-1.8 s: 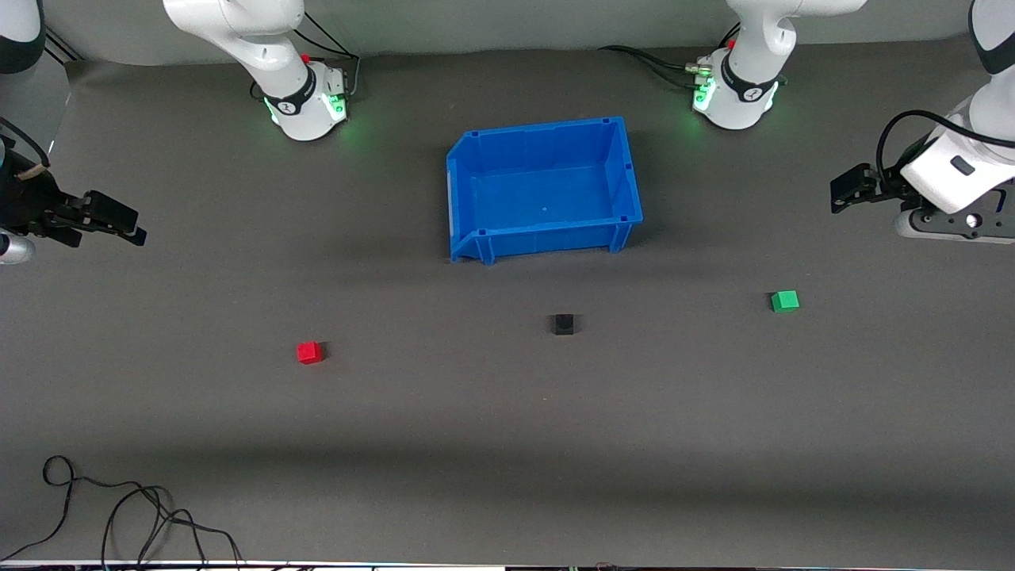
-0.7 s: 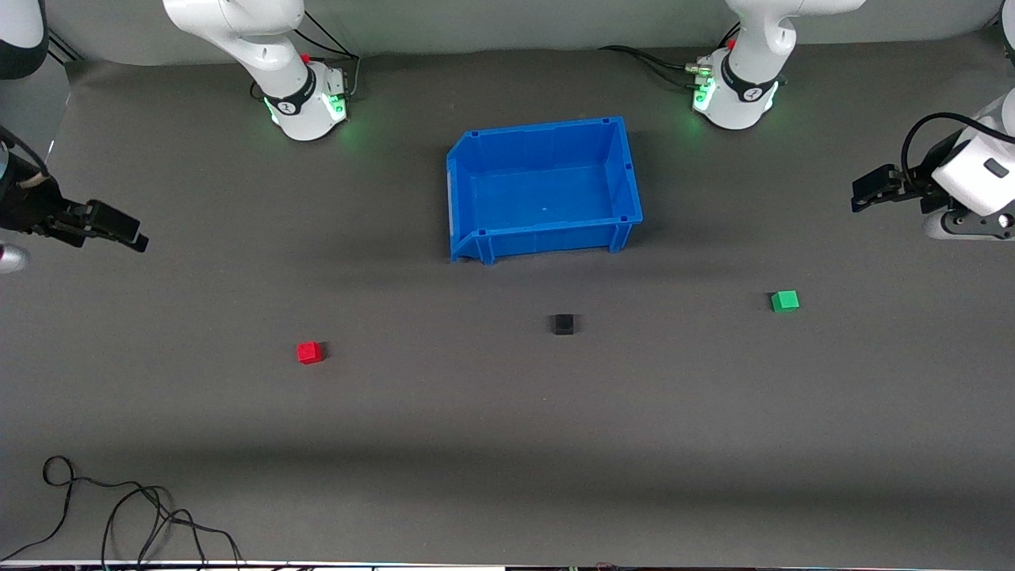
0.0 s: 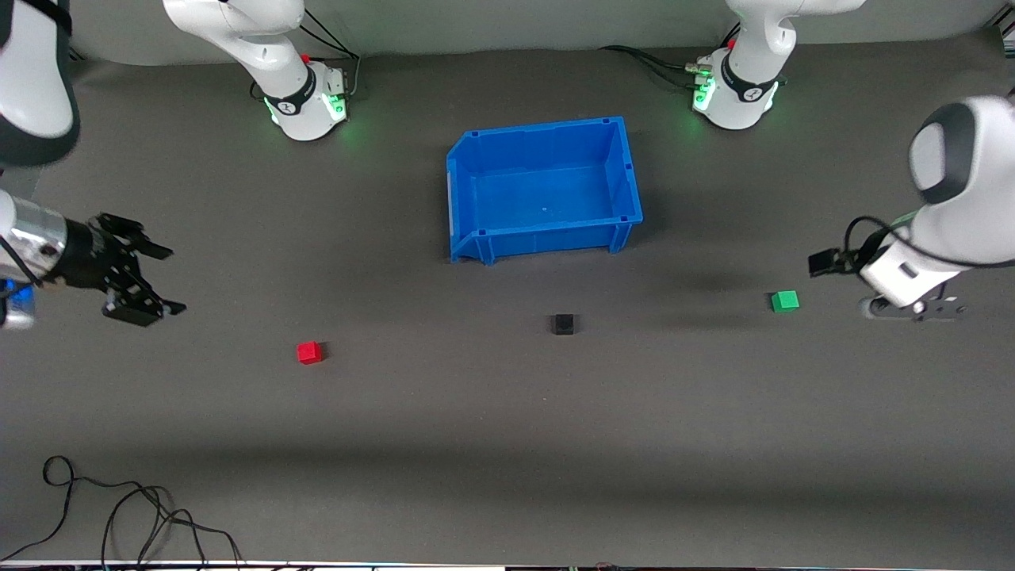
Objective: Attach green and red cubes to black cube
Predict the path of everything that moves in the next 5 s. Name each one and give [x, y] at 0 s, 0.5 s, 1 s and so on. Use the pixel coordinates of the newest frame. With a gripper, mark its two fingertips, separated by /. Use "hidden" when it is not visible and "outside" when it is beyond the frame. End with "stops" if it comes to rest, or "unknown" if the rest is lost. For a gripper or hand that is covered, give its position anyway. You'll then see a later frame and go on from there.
red cube: [309, 352] [309, 352] [309, 352] [309, 352] [310, 356] [314, 360] [316, 363] [371, 361] [479, 344] [503, 337] [527, 331]
green cube: [785, 300] [785, 300] [785, 300] hidden hidden hidden [764, 307] [695, 316] [609, 325] [600, 327] [591, 329]
robot's left gripper: [815, 271]/[869, 272] [785, 314]/[833, 315] [770, 322]/[813, 323] [768, 315]/[807, 316] [776, 311]/[803, 311] [774, 313]/[792, 312] [765, 319]/[779, 311] [699, 330]/[708, 315] [612, 340]/[617, 324] [591, 350]/[595, 333] [585, 345]/[590, 329]
robot's right gripper: [170, 258]/[181, 309] [245, 314]/[246, 362] [281, 335]/[280, 377] [300, 342]/[298, 383] [304, 349]/[303, 376] [306, 354]/[306, 371] [307, 357]/[307, 375] [360, 355]/[360, 374] [474, 337]/[472, 355] [519, 323]/[516, 340] [533, 320]/[531, 337]

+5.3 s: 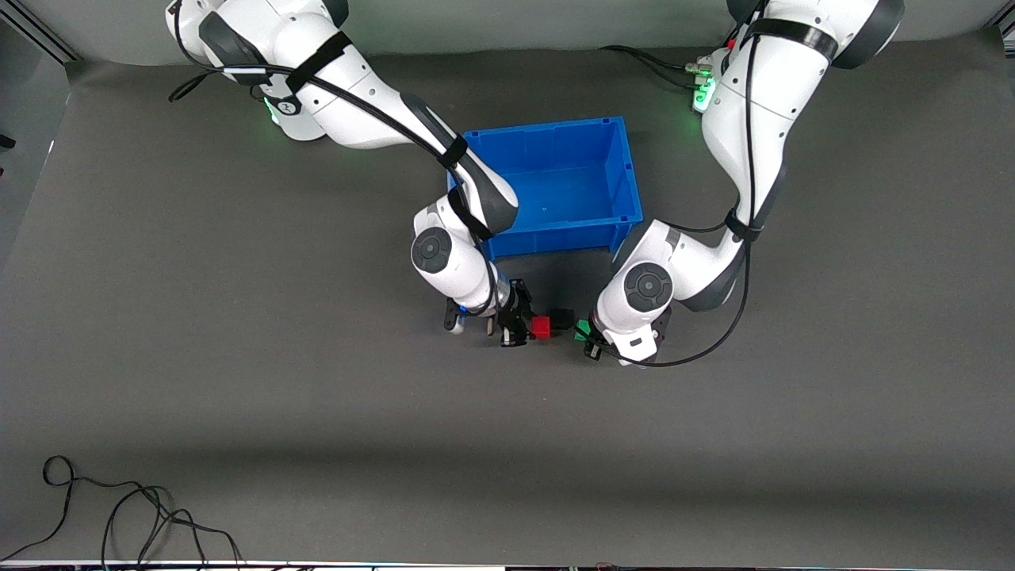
robot's left gripper: [589, 344]/[595, 328] [588, 342]/[593, 326] [580, 337]/[585, 320] [579, 336]/[584, 320] [576, 342]/[587, 304] [583, 343]/[595, 305] [627, 345]/[645, 302] [735, 296]/[772, 255] [848, 244]/[902, 217] [868, 227]/[929, 213] [863, 230]/[924, 217]
robot's right gripper: [533, 321]/[531, 337] [531, 321]/[529, 338] [530, 323]/[528, 339] [529, 327]/[527, 344] [527, 332]/[525, 350] [529, 327]/[526, 360] [511, 332]/[512, 374] [455, 318]/[471, 362] [336, 278]/[371, 318] [185, 260]/[234, 283] [82, 252]/[142, 259]

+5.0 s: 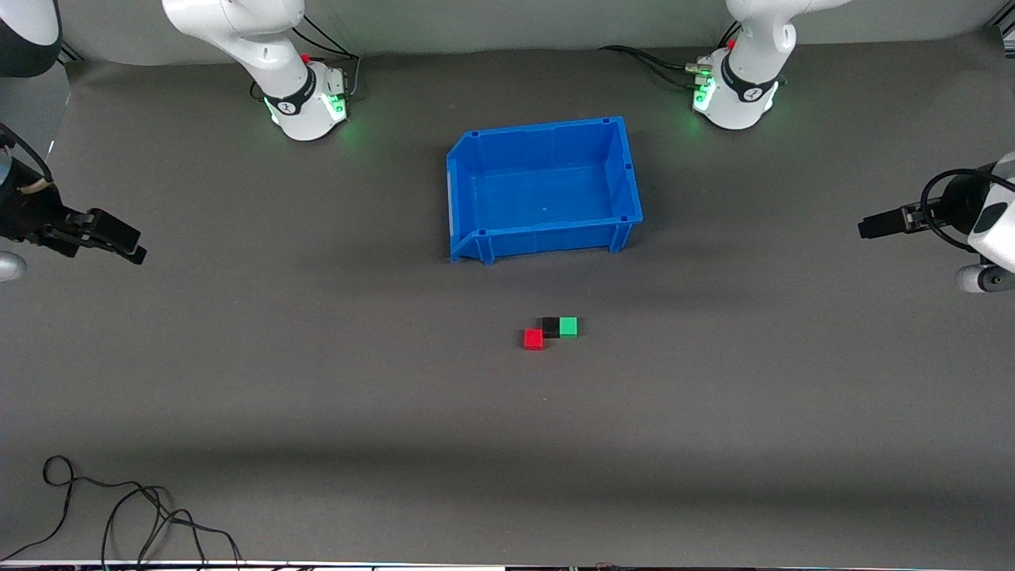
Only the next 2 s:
robot's left gripper: [863, 230]/[924, 217] [862, 223]/[927, 215] [876, 220]/[942, 225] [849, 216]/[914, 219] [852, 230]/[917, 233]
robot's right gripper: [80, 252]/[142, 259] [56, 249]/[121, 250] [65, 244]/[126, 244] stops

